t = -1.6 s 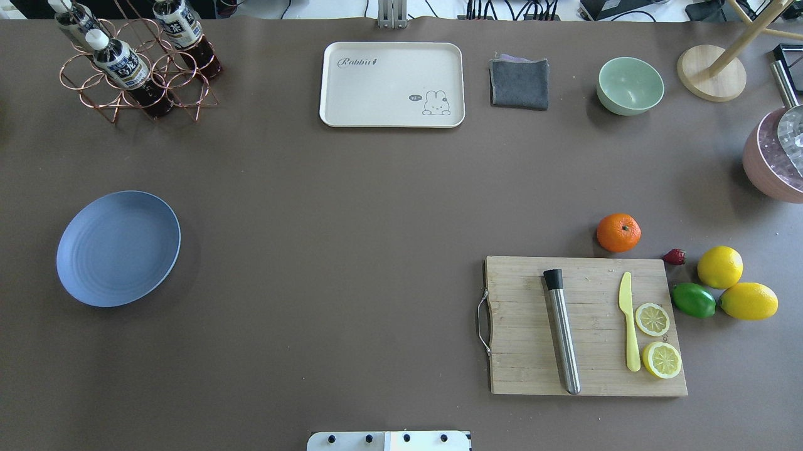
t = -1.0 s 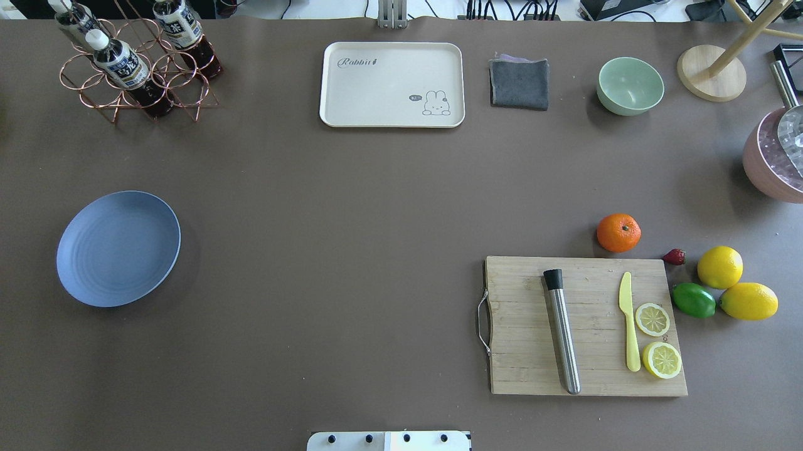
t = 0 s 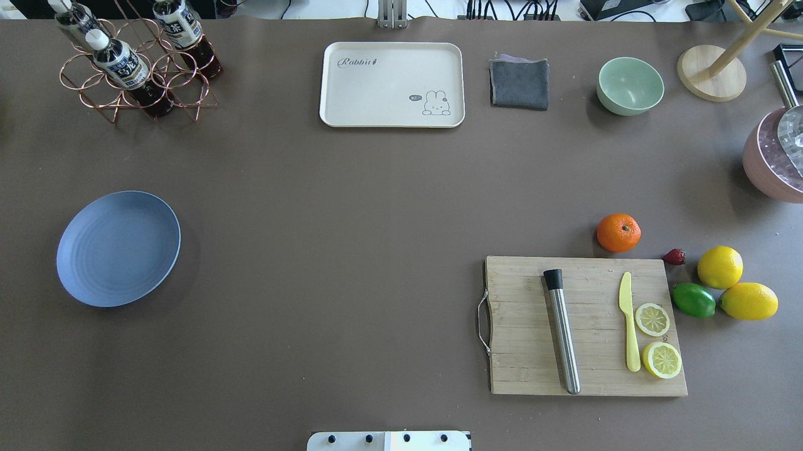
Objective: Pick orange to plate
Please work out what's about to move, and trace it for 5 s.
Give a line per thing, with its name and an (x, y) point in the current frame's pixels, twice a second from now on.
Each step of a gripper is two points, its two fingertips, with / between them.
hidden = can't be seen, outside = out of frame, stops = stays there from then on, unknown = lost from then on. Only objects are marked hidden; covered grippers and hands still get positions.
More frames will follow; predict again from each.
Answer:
blue plate: (118, 248) (118, 248) (118, 248) (118, 248) (118, 248) (118, 248) (118, 248) (118, 248) (122, 248) (132, 249) (201, 215)
robot's left gripper: outside outside outside outside outside outside outside (26, 223)/(66, 226) (65, 239)/(97, 240) (88, 241)/(96, 242) (144, 210)/(146, 210)

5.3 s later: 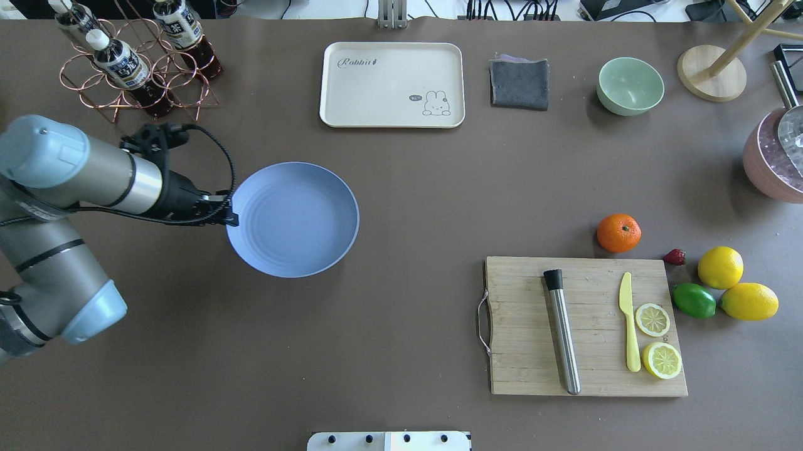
blue plate: (292, 219) (388, 259) (404, 275) stops
orange: (619, 233) (619, 233) (619, 233) (619, 233) (619, 233) (619, 233) (619, 233) (619, 233) (614, 230) (577, 230) (472, 251)
robot's left gripper: (231, 220)/(233, 219) (337, 268)/(339, 267) (349, 281)/(351, 280) (342, 280)/(346, 279) (325, 283)/(358, 275) (326, 283)/(358, 276) (326, 283)/(358, 276) (327, 284)/(359, 277) (327, 284)/(360, 277) (320, 272)/(353, 264) (271, 225)/(304, 220)
robot's right gripper: outside (770, 177)/outside (705, 173)/(750, 168) (662, 184)/(706, 178) (622, 212)/(665, 208) (605, 222)/(647, 219) (596, 235)/(638, 231) (596, 239)/(638, 234) (599, 238)/(634, 234) (561, 222)/(596, 219) (449, 251)/(489, 251)

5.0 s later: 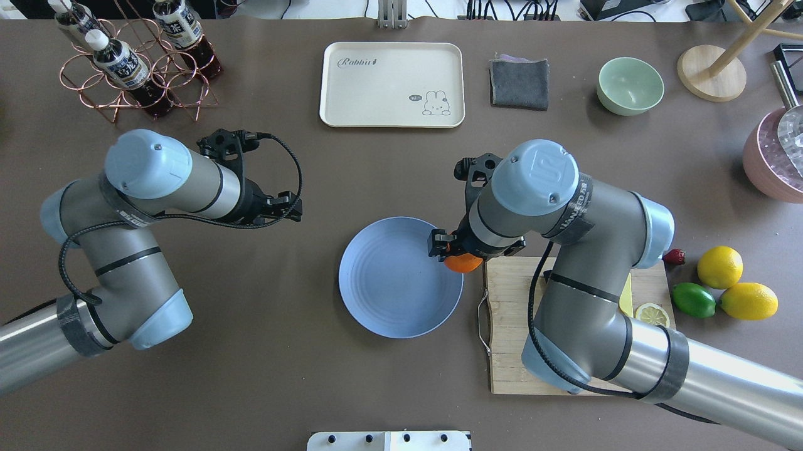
orange: (463, 253) (436, 264) (409, 275) stops
robot's left gripper: (265, 221)/(298, 216) (227, 205)/(259, 201) (225, 205)/(258, 201) (226, 205)/(259, 201) (192, 202)/(224, 198) (56, 181)/(89, 180) outside outside outside outside outside
robot's right gripper: (443, 255)/(482, 255) (396, 280)/(436, 280) (384, 281)/(421, 281) (381, 268)/(428, 269) (459, 209)/(511, 212) (669, 167)/(716, 156) outside outside outside stops

